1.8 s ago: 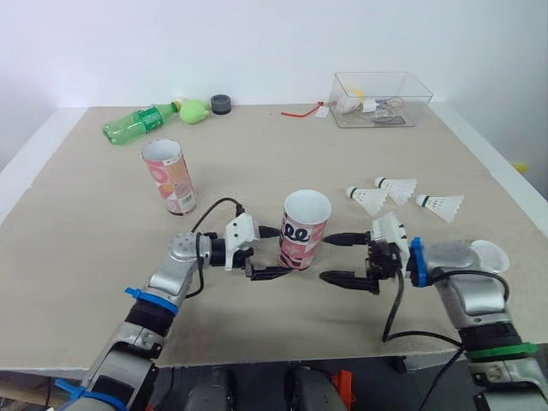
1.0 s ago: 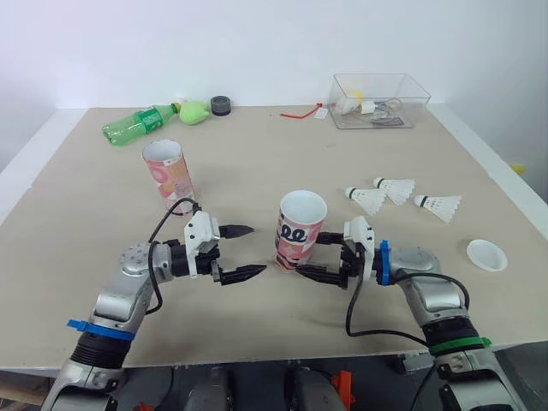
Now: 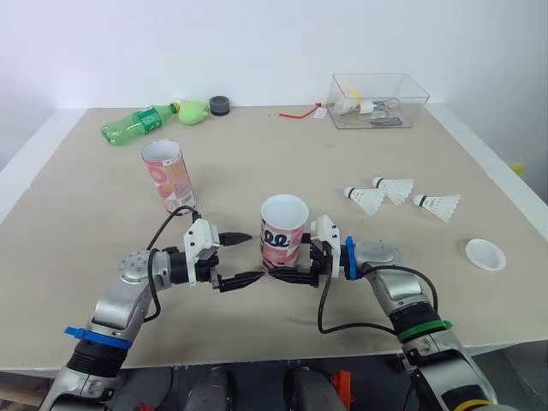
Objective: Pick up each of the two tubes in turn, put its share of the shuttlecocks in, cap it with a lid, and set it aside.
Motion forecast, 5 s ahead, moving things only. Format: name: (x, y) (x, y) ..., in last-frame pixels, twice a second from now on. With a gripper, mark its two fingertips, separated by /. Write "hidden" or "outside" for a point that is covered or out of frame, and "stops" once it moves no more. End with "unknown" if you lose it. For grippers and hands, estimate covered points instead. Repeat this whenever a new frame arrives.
capped pink tube with black lettering: (283, 233) (336, 197) (394, 175) (469, 210) (545, 245) (539, 254) (536, 250) (536, 252) stops
left gripper: (253, 237)/(265, 273) (254, 239)/(266, 276) (258, 241)/(269, 279) (275, 241)/(283, 283) (291, 241)/(297, 288) (295, 241)/(301, 287) (296, 241)/(301, 287) (290, 236)/(297, 279) (250, 217)/(269, 249) (209, 206)/(236, 226) (180, 205)/(211, 217)
right gripper: (277, 239)/(267, 272) (318, 207)/(303, 233) (368, 187)/(349, 206) (450, 212)/(434, 230) (533, 238)/(519, 254) (531, 241)/(513, 253) (520, 240)/(489, 253) (440, 232)/(411, 253) (345, 224)/(336, 259) (310, 215)/(307, 253) (299, 203)/(291, 237)

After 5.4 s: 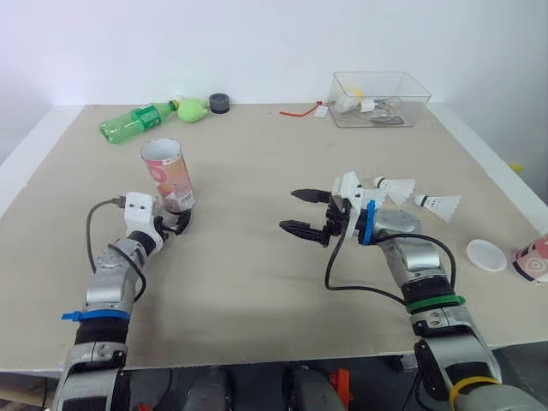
pink and orange tube with barcode: (170, 177) (188, 183) (206, 189) (226, 196) (253, 210) (274, 221) (275, 218) (274, 214) stops
white shuttlecock: (367, 199) hidden hidden hidden hidden (367, 199) (369, 191) (365, 167) (322, 177) (299, 185) (289, 190)
left gripper: (158, 204)/(190, 210) (181, 204)/(206, 216) (205, 205)/(221, 223) (228, 208)/(236, 231) (249, 220)/(250, 246) (266, 230)/(261, 257) (266, 228)/(262, 255) (266, 225)/(261, 252) stops
right gripper: (290, 193)/(278, 224) (302, 190)/(287, 220) (313, 187)/(297, 215) (328, 184)/(309, 210) (355, 185)/(333, 203) (376, 187)/(353, 198) (371, 189)/(360, 193) (367, 174)/(360, 178) (334, 181)/(332, 192) (311, 182)/(312, 200) (294, 180)/(297, 205)

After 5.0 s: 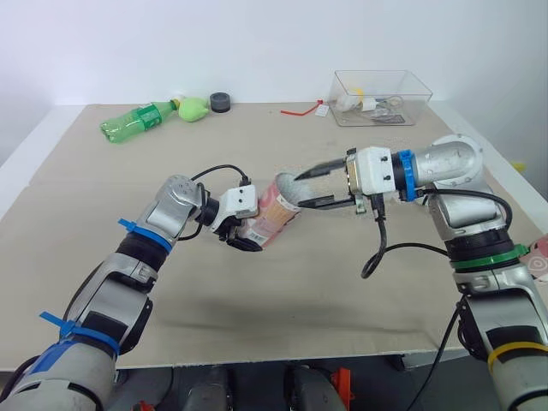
white shuttlecock: (289, 190) (287, 197) (287, 198) (287, 200) (285, 201) (284, 201) (285, 201) (288, 199) hidden hidden hidden
white shuttlecock: hidden (396, 189) (396, 189) (396, 189) (395, 187) (394, 176) (379, 142) (322, 161) (302, 182) (295, 196) (293, 199)
right gripper: (294, 180)/(297, 205) (388, 115)/(361, 146) (440, 178)/(411, 186) (405, 180)/(380, 186) (399, 183)/(383, 187) (393, 178)/(385, 180) (381, 152)/(375, 156) (335, 169)/(330, 178) (314, 182)/(312, 198) (333, 150)/(325, 192) (424, 146)/(394, 169)

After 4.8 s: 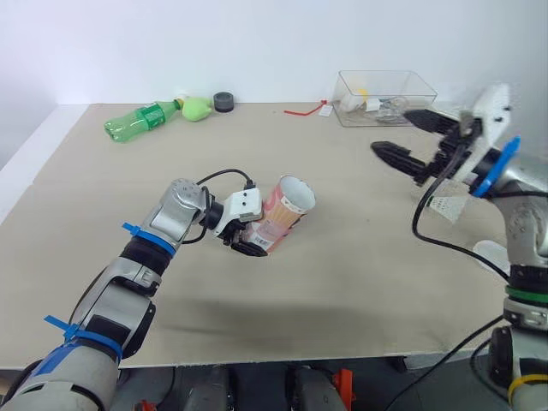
white shuttlecock: (440, 206) (440, 206) (440, 206) (438, 203) (437, 195) (355, 134) (315, 171) (301, 186) (299, 197) (298, 199) hidden
right gripper: (402, 114)/(371, 146) (456, 193)/(429, 203) (448, 193)/(426, 199) (431, 199)/(420, 200) (427, 196)/(421, 198) (356, 145)/(351, 152) (319, 180)/(316, 190) (304, 181)/(307, 203) (297, 175)/(307, 207) (296, 186)/(301, 198) (283, 212)/(285, 216)

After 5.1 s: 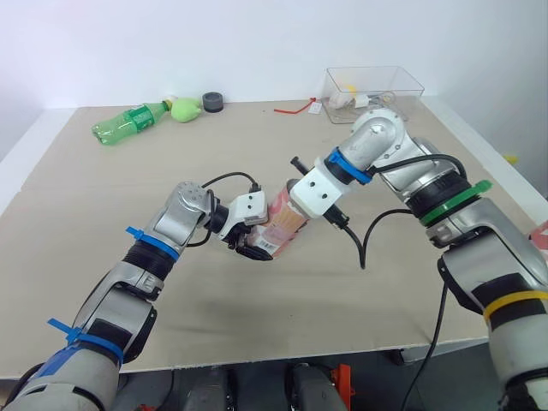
pink and orange tube with barcode: (283, 219) (282, 218) (285, 217) (289, 218) (289, 223) (293, 227) (292, 228) (293, 228) (295, 228) (297, 230) (299, 233)
white shuttlecock: hidden hidden (297, 197) (291, 197) (291, 203) (296, 207) (296, 207) (297, 207) (298, 207) (300, 209) (303, 211)
round white plastic lid: hidden hidden (484, 249) (484, 249) (483, 248) (479, 245) (476, 245) (466, 245) (461, 233) stops
left gripper: (277, 231)/(273, 259) (275, 230)/(271, 258) (279, 228)/(276, 255) (295, 232)/(302, 258) (292, 235)/(299, 260) (295, 238)/(301, 264) (295, 239)/(302, 265) (296, 240)/(303, 265) (297, 240)/(305, 266) (299, 242)/(306, 269) (301, 245)/(309, 271)
right gripper: (278, 219)/(281, 223) (274, 222)/(277, 225) (324, 130)/(325, 136) (357, 155)/(355, 158) (415, 198)/(394, 210) (463, 233)/(434, 246) (466, 244)/(439, 253) (460, 252)/(453, 259) (459, 244)/(449, 255) (463, 220)/(441, 245) (461, 227)/(437, 252)

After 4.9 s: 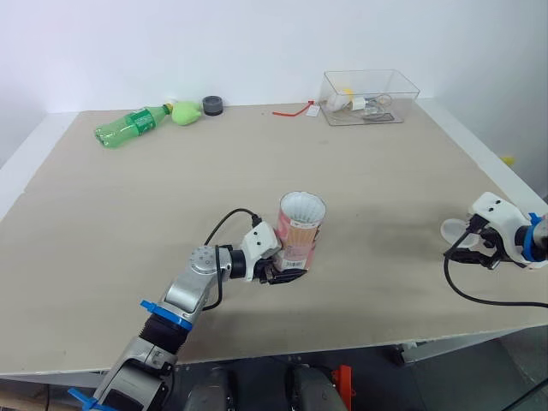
pink and orange tube with barcode: (299, 232) (301, 235) (300, 235) (300, 235) (299, 233) (298, 230) (298, 229) (298, 229) (298, 229) (295, 227) (288, 216)
white shuttlecock: (302, 211) (304, 213) (303, 213) (303, 213) (302, 211) (301, 208) (301, 207) (301, 207) (300, 207) (298, 205) (290, 195)
round white plastic lid: (460, 233) (456, 230) (459, 232) (457, 232) (429, 235) (385, 240) (357, 250) (350, 255) (351, 255) (351, 246) (349, 205)
left gripper: (301, 245)/(308, 271) (302, 247)/(310, 273) (302, 247)/(310, 273) (302, 247)/(310, 273) (302, 246)/(309, 272) (301, 243)/(309, 269) (301, 242)/(308, 268) (301, 242)/(308, 268) (301, 242)/(309, 268) (299, 239)/(307, 264) (291, 226)/(300, 250)
right gripper: (467, 227)/(443, 254) (440, 228)/(414, 241) (444, 231)/(420, 239) (444, 234)/(431, 239) (421, 239)/(417, 244) (384, 246)/(383, 251) (360, 253)/(365, 267) (345, 253)/(362, 283) (346, 260)/(356, 275) (357, 257)/(360, 263) (359, 212)/(360, 217)

